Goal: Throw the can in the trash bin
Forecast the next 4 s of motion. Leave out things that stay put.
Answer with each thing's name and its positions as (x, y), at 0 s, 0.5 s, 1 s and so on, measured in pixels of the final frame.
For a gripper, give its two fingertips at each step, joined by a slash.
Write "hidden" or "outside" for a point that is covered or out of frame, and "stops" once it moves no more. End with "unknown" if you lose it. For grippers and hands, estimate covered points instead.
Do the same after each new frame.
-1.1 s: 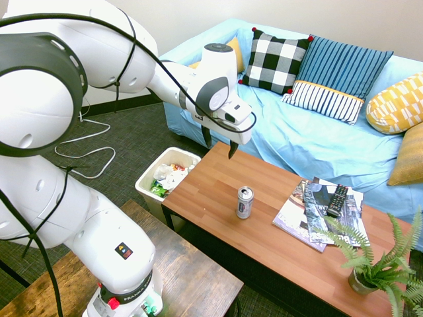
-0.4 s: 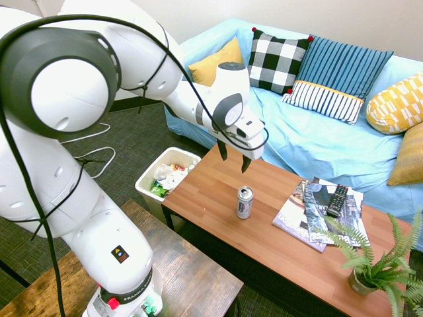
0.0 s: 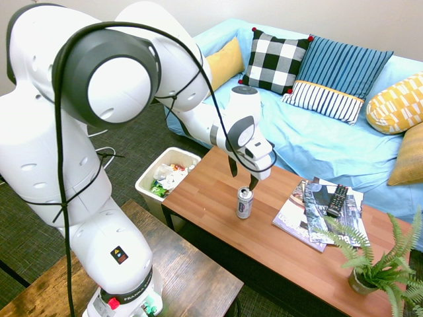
silver soda can: (245, 203) (245, 203) (245, 203) (245, 203) (245, 204) (238, 202) (208, 184) (177, 166) (159, 155)
gripper: (251, 187)/(236, 174) (254, 200)/(240, 187) (253, 205)/(240, 192) (252, 207)/(239, 193) (251, 206)/(239, 193) (248, 204)/(241, 196) (205, 150)/(197, 146) (163, 143)/(155, 141) (165, 157)/(158, 154)

